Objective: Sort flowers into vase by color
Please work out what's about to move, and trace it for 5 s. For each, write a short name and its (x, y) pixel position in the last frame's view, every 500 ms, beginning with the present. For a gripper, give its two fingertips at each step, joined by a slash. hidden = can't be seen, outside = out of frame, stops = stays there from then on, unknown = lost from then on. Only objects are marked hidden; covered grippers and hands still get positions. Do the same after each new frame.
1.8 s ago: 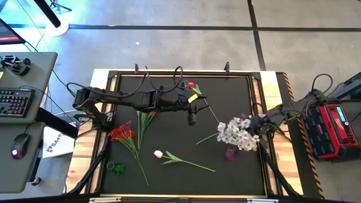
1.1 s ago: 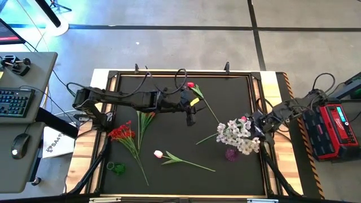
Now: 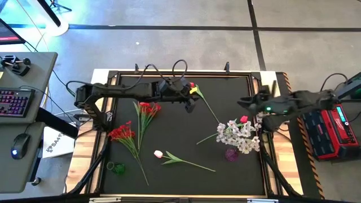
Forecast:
red tulip: (202, 98) (202, 98) (202, 98) (202, 98) (202, 97) (202, 90) (221, 76) (245, 82) (243, 96) (243, 107) (246, 117)
left gripper: (199, 96)/(197, 103) (194, 97)/(191, 102) (189, 98)/(186, 102) (185, 98)/(181, 101) (183, 93)/(179, 97) (183, 93)/(179, 97) (191, 98)/(189, 104) (200, 111)/(200, 118) (203, 121)/(203, 129) (204, 119)/(205, 127) (205, 117)/(206, 125)
right gripper: (237, 102)/(241, 99) (224, 101)/(229, 97) (211, 99)/(217, 96) (200, 98)/(207, 95) (202, 99)/(206, 96) (204, 91)/(206, 90) (223, 83)/(225, 82) (243, 92)/(244, 91) (241, 109)/(241, 108) (242, 118)/(242, 117) (244, 125)/(245, 124)

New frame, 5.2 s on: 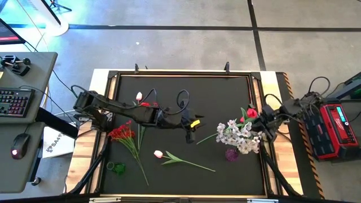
white blossom branch: (239, 137) (239, 142) (239, 147) stops
red tulip: (248, 120) (249, 124) (250, 127) (251, 134) (250, 136) (253, 134) stops
red tulip: (227, 128) (227, 128) (227, 128) (227, 128) (227, 128) (227, 128) (227, 128) (227, 128) (231, 105) (234, 83) (238, 61)
left gripper: (205, 116)/(206, 124) (205, 112)/(206, 120) (206, 107)/(207, 115) (205, 107)/(206, 115) (211, 125)/(211, 132) (212, 132)/(211, 139) (209, 134)/(211, 140) (208, 137)/(209, 139) (209, 117)/(210, 119) (210, 98)/(211, 100) (213, 80)/(214, 82)
right gripper: (246, 127)/(246, 126) (247, 129)/(248, 128) (249, 131)/(249, 130) (244, 128)/(252, 134) (247, 126)/(256, 133) (255, 113)/(260, 99) (252, 108)/(260, 98) (252, 104)/(260, 95) (253, 97)/(261, 95) (254, 91)/(262, 94) (253, 86)/(262, 94)

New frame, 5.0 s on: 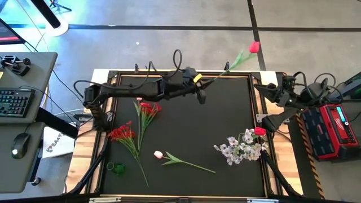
white blossom branch: (240, 147) (240, 147) (240, 147) (240, 147) (240, 147) (241, 148) (244, 150) (248, 152) (249, 152) (247, 149) (247, 148)
red tulip: (254, 135) (254, 135) (254, 135) (254, 135) (254, 135) (253, 136) (250, 136) (248, 137) (245, 138) (242, 140) (241, 141)
red tulip: (238, 61) (248, 84) (249, 87) (251, 99) (249, 115) (249, 115) (247, 117) (245, 119) (244, 122) (241, 129) (236, 135)
left gripper: (213, 80)/(214, 82) (219, 94)/(219, 95) (219, 100)/(219, 101) (213, 108)/(213, 113) stops
right gripper: (253, 86)/(262, 94) (246, 89)/(255, 98) (240, 90)/(247, 99) (245, 103)/(246, 104) (245, 121)/(246, 123) (243, 122)/(245, 124) (242, 123)/(243, 125) (241, 124)/(242, 126) (240, 126)/(242, 128) (238, 131)/(240, 132) (233, 135)/(236, 137)

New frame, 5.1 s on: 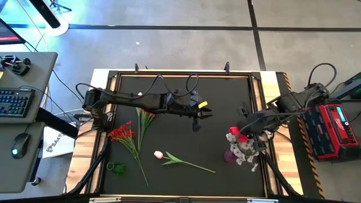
red tulip: (235, 136) (243, 133) (250, 132) (250, 130) (246, 133) (250, 133) (253, 133) stops
left gripper: (212, 110)/(213, 115) (212, 110)/(213, 115) (212, 110)/(213, 115) (212, 110)/(213, 115) (212, 110)/(213, 115) (209, 107)/(210, 113) (198, 113)/(197, 117) (169, 141)/(163, 146) (151, 154)/(143, 160) (146, 157)/(137, 162) (143, 159)/(137, 162)
right gripper: (232, 136)/(235, 138) (237, 130)/(244, 139) (243, 129)/(249, 138) (245, 125)/(249, 133) (241, 129)/(245, 134) (245, 121)/(250, 128) (244, 107)/(248, 118) (224, 108)/(226, 119) (200, 117)/(200, 128) (188, 117)/(187, 126) (185, 119)/(183, 128)

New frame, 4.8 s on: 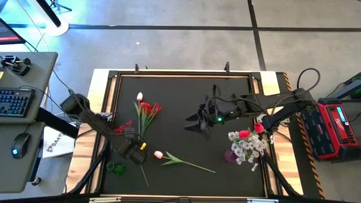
red flower bunch: (128, 144) (131, 144) (137, 141) (138, 131) (123, 129) (103, 143) (97, 149) (100, 151) (106, 152) (110, 156) (115, 159)
left gripper: (143, 159)/(136, 162) (142, 159)/(138, 161) (142, 155)/(140, 156) (134, 142)/(133, 144) (115, 138)/(114, 141) (100, 149)/(99, 151) (96, 153)/(96, 156) (100, 155)/(99, 157) (104, 154)/(102, 158) (105, 154)/(101, 160) (105, 154)/(99, 163)
right gripper: (185, 120)/(183, 128) (186, 118)/(184, 127) (186, 116)/(184, 125) (186, 112)/(183, 121) (187, 109)/(183, 116) (188, 107)/(183, 113) (188, 106)/(183, 111) (182, 111)/(177, 117) (173, 119)/(168, 126) (171, 120)/(166, 128) (170, 121)/(165, 130)

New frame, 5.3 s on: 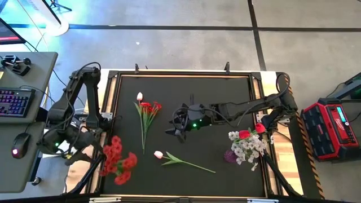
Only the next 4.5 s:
red flower bunch: (117, 161) (116, 169) (115, 173) (117, 173) (127, 173) (112, 182) (117, 180) (131, 169) (131, 165) (137, 161)
green glass vase: (116, 168) (116, 168) (116, 168) (117, 168) (121, 168) (121, 168) (122, 168) (129, 166) (132, 165) (133, 165)
left gripper: (106, 153)/(99, 165) (112, 157)/(107, 169) (115, 160)/(112, 171) (117, 160)/(114, 171) (125, 161)/(121, 171) (121, 162)/(116, 174) (127, 162)/(121, 174) (133, 157)/(129, 170) (130, 147)/(128, 160) (125, 133)/(124, 145)
right gripper: (169, 122)/(165, 131) (170, 121)/(166, 130) (170, 120)/(166, 130) (170, 120)/(166, 130) (170, 120)/(166, 130) (170, 121)/(166, 131) (170, 121)/(166, 131) (170, 121)/(166, 131) (163, 118)/(160, 123) (159, 109)/(160, 115)

